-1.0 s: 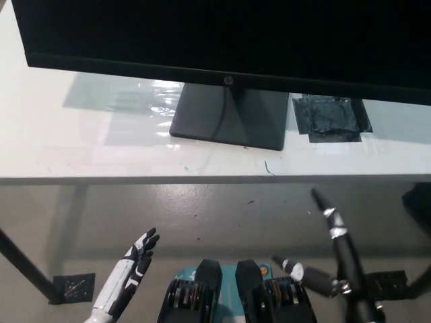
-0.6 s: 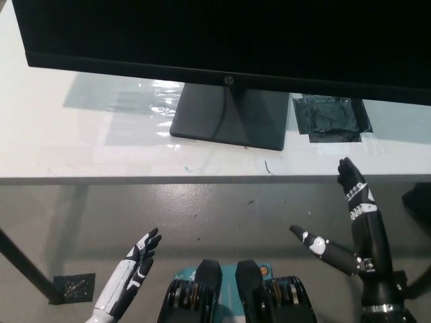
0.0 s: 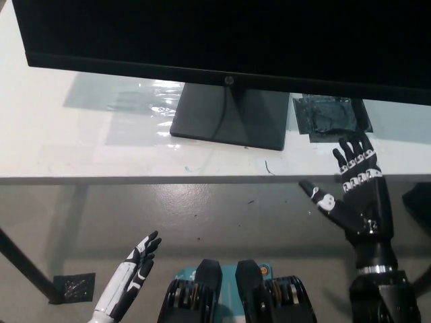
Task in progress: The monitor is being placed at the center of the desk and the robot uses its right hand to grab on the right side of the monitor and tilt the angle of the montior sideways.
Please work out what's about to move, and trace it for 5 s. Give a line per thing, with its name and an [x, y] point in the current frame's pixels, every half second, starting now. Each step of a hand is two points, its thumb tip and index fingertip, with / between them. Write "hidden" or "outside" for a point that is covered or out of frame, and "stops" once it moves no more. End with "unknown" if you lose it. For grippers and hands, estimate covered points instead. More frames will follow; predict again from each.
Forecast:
left robot hand: [152, 260]/[161, 239] [153, 261]/[162, 240] [154, 260]/[163, 238] [155, 261]/[164, 239] [155, 265]/[164, 242] [155, 267]/[164, 244] [156, 268]/[165, 244] [156, 268]/[165, 244] [156, 268]/[165, 245] [157, 266]/[165, 244] [158, 260]/[167, 237]
right robot hand: [300, 182]/[362, 133] [324, 142]/[369, 113] [325, 121]/[340, 116] [318, 100]/[330, 106] [320, 90]/[328, 96] [319, 90]/[328, 92] [321, 85]/[334, 89] [329, 64]/[340, 75] [336, 34]/[343, 57] [331, 30]/[338, 52] [330, 26]/[339, 48]

